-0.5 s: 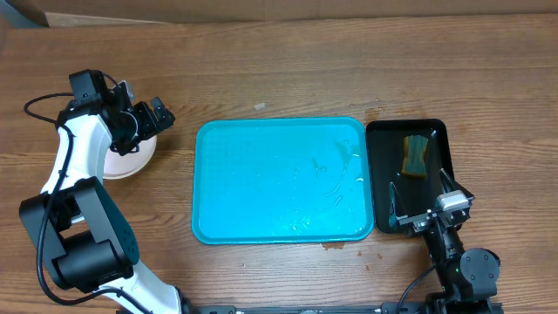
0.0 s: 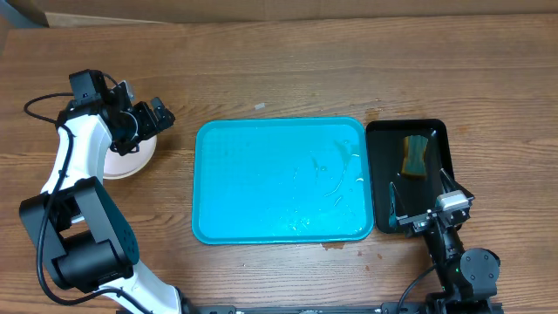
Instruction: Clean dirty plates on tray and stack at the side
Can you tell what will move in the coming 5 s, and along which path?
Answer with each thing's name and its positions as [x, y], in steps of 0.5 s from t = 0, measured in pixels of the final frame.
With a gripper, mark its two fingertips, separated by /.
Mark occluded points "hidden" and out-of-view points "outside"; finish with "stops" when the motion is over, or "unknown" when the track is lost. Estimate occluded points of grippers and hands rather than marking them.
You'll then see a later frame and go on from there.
robot's left gripper: [143, 138]/[173, 117] [148, 133]/[180, 115] [129, 89]/[176, 79] [146, 149]/[193, 143] [148, 159]/[195, 160] [153, 171]/[199, 172] [156, 187]/[199, 182] stops

